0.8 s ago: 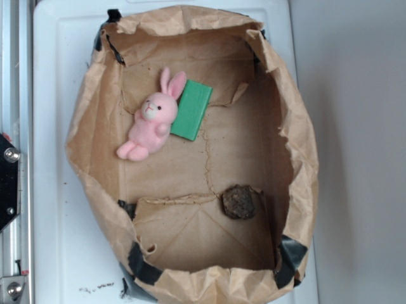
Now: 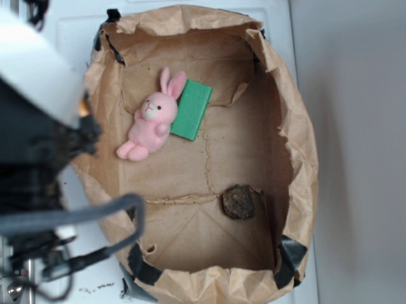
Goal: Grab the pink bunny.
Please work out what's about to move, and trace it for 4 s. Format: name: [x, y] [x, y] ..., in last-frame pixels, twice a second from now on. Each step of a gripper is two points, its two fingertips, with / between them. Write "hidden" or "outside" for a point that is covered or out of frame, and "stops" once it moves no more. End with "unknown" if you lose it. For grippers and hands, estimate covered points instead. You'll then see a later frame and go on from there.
pink plush bunny: [153, 119] [153, 119] [153, 119] [157, 119] [163, 118] [170, 118] [167, 120] [151, 124] [174, 145]
green block: [192, 110] [192, 110] hidden hidden hidden hidden [211, 111] [218, 110] [219, 110]
black robot gripper: outside [121, 95]/[171, 123] [133, 99]/[180, 128] [143, 103]/[185, 130] [150, 106]/[186, 129] [156, 109]/[188, 129] [153, 112]/[182, 130] [137, 116]/[166, 135] [156, 132]/[187, 156]

